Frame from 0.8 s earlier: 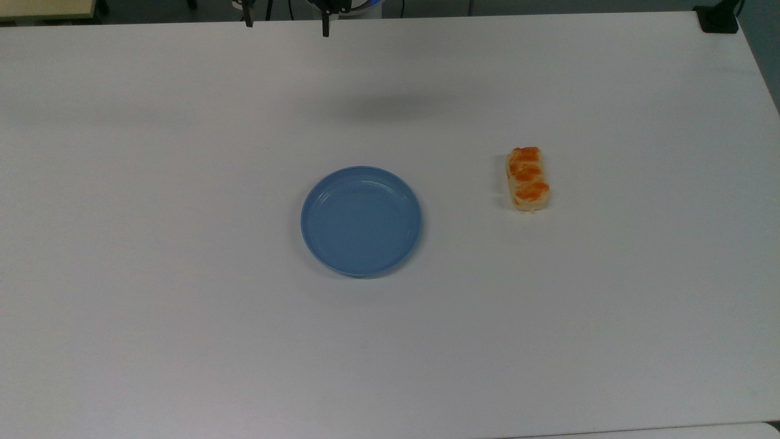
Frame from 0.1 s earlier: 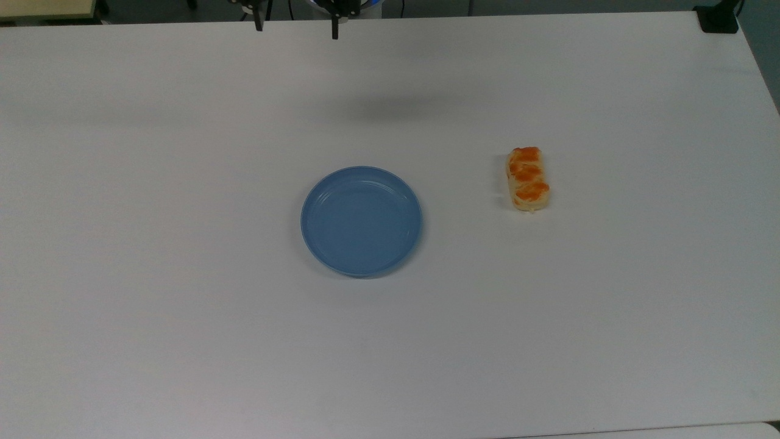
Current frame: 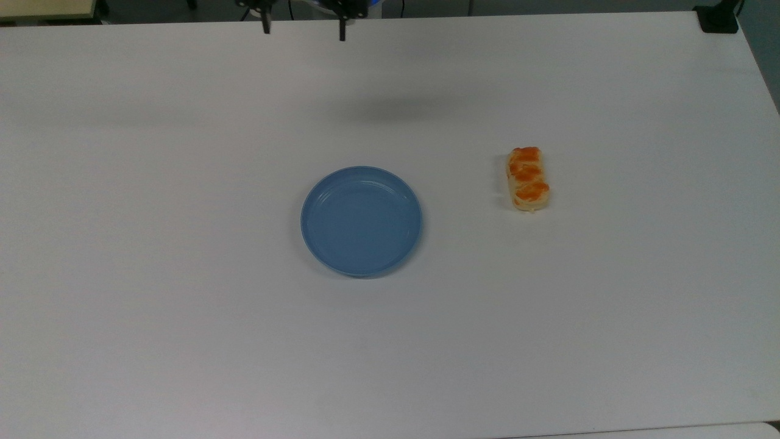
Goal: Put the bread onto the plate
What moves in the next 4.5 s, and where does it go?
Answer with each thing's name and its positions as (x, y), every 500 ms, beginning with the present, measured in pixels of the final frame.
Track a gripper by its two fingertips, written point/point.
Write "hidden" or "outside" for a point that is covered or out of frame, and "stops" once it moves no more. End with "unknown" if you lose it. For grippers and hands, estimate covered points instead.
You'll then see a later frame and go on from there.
golden bread roll: (528, 179) (528, 179) (528, 179) (531, 180) (526, 183) (451, 197) (362, 216) stops
gripper: (275, 31)/(342, 38) (405, 95)/(465, 92) (505, 163)/(556, 157) (510, 177)/(553, 171) (534, 178)/(546, 176) (431, 196)/(443, 194) (349, 210)/(359, 208) (343, 213)/(380, 207) (328, 176)/(387, 171) (274, 60)/(340, 66)

